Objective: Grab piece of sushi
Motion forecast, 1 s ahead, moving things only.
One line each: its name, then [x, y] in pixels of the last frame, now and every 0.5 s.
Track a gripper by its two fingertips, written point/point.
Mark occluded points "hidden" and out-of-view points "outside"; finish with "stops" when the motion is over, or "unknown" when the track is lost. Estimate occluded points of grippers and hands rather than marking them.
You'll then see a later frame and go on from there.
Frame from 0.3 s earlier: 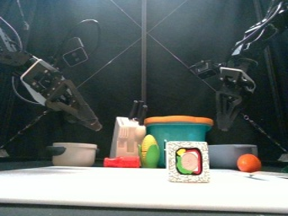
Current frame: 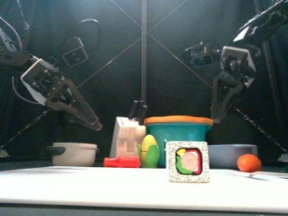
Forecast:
right gripper: [217, 122]/[214, 120] [208, 126]/[203, 124] [190, 157]/[185, 150]

